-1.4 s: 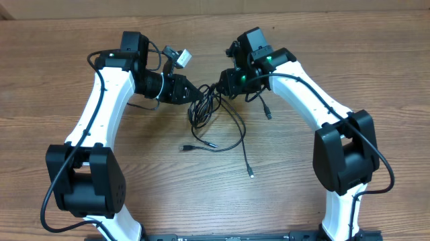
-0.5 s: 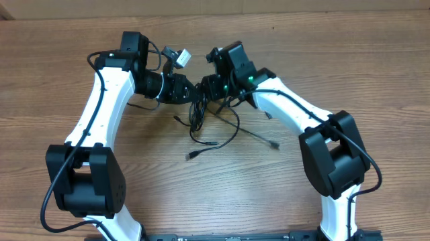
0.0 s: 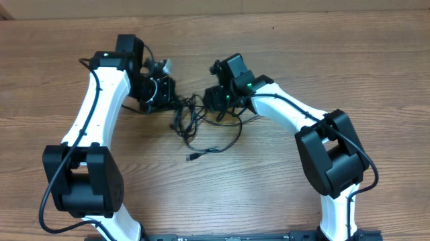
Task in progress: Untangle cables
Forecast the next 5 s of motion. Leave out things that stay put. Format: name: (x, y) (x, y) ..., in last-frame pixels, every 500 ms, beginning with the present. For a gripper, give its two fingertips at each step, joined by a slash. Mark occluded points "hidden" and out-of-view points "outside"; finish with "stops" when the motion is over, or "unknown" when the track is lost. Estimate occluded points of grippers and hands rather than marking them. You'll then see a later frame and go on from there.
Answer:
tangled black cables: (202, 120) (199, 121) (196, 121) (195, 121) (195, 122) (195, 122) (200, 92) (195, 102) (198, 114) (200, 118) (200, 118)
robot's left gripper: (178, 107)/(178, 107) (150, 115)/(172, 108) (171, 99)/(192, 94) (178, 102)/(199, 100) (175, 104)/(192, 102) (189, 109)/(189, 109) (178, 48)/(178, 48) (142, 60)/(142, 60) (148, 88)/(160, 87) (165, 108)/(186, 108) (159, 98)/(177, 94)
robot's right gripper: (208, 101)/(223, 97) (224, 102)/(240, 99) (219, 104)/(235, 100) (218, 105)/(235, 100) (219, 105)/(235, 100) (219, 106)/(233, 103) (216, 108)/(230, 105) (232, 105)/(252, 101) (239, 104)/(260, 100) (228, 96)/(249, 94) (219, 112)/(232, 112)

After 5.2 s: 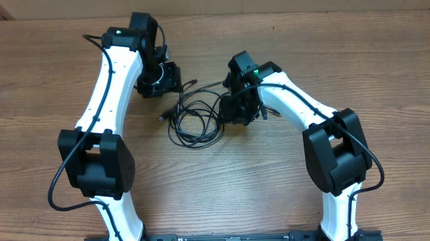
robot's left gripper: (165, 95)/(183, 91) (173, 104)/(187, 101) (180, 104)/(180, 104) (162, 108)/(169, 106) (165, 112)/(187, 106) (196, 106)/(212, 103) (204, 109)/(216, 106) (202, 118)/(210, 115) (202, 121)/(210, 118) stops
robot's right gripper: (221, 122)/(232, 122) (222, 128)/(229, 128) (226, 133)/(226, 133) (228, 69)/(228, 69) (231, 75)/(241, 73) (249, 76)/(260, 77) (261, 74)/(269, 76) stops

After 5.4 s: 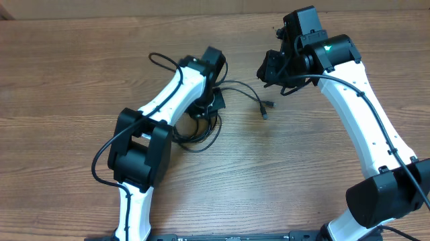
tangled black cables: (199, 118) (210, 102) (222, 88) (232, 82) (244, 84) (262, 85) (266, 86) stops
robot's left gripper: (209, 114)/(209, 114) (212, 82)/(212, 82) (219, 55)/(219, 55) (229, 50)/(229, 50) (223, 50)/(223, 50) (198, 48)/(198, 48) (194, 76)/(194, 76) (205, 79)/(207, 78) (197, 77)/(205, 76) (174, 82)/(195, 76) (153, 84)/(185, 74)
robot's right gripper: (260, 75)/(270, 77) (261, 75)/(268, 77) (243, 75)/(259, 79) (222, 76)/(241, 84) (237, 81)/(255, 89) (284, 85)/(303, 97) (275, 94)/(298, 103) (309, 80)/(342, 88) (300, 75)/(322, 83) (270, 59)/(280, 61) (260, 66)/(271, 67)

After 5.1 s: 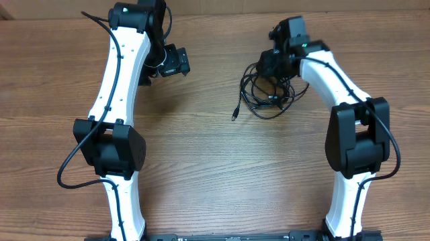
tangled black cables: (269, 88) (267, 89) (267, 89) (266, 90) (266, 88) (267, 85) (274, 87) (287, 101) (294, 120) (290, 118) (288, 125)
robot's right gripper: (258, 68)/(269, 69) (251, 68)/(261, 68) (254, 66)/(266, 66) (256, 69)/(264, 68) (260, 51)/(260, 51) outside outside outside outside (418, 49)/(418, 49) (384, 68)/(384, 68)

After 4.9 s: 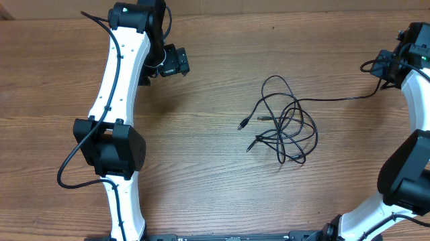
tangled black cables: (288, 125) (288, 126) (286, 127) (286, 127) (286, 127) (286, 127) (286, 125) (282, 113) (282, 104) stops
robot's right gripper: (385, 68)/(385, 68) (371, 65)/(387, 72) (341, 71)/(358, 85) (292, 85)/(314, 101) (268, 111)/(294, 125) (267, 129)/(286, 138) (274, 132)/(274, 132) (267, 98)/(267, 98) (283, 13)/(283, 13) outside (355, 4)/(355, 4)

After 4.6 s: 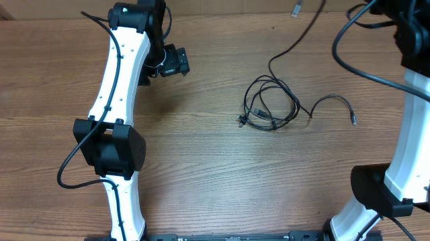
tangled black cables: (278, 101) (280, 104) (282, 108) (282, 109) (282, 110) (277, 111) (270, 112) (244, 116) (214, 123) stops
robot's left gripper: (152, 84)/(184, 74) (152, 84)/(184, 74) (152, 81)/(184, 71) (158, 75)/(190, 66) (158, 72)/(190, 62) stops
robot's right gripper: outside (354, 16)/(354, 16) (339, 71)/(339, 71) (321, 89)/(321, 89) (311, 104)/(311, 104) (304, 102)/(304, 102) (305, 114)/(306, 114) (251, 119)/(251, 119) (235, 122)/(235, 122) (222, 106)/(226, 107) (219, 113)/(229, 108)

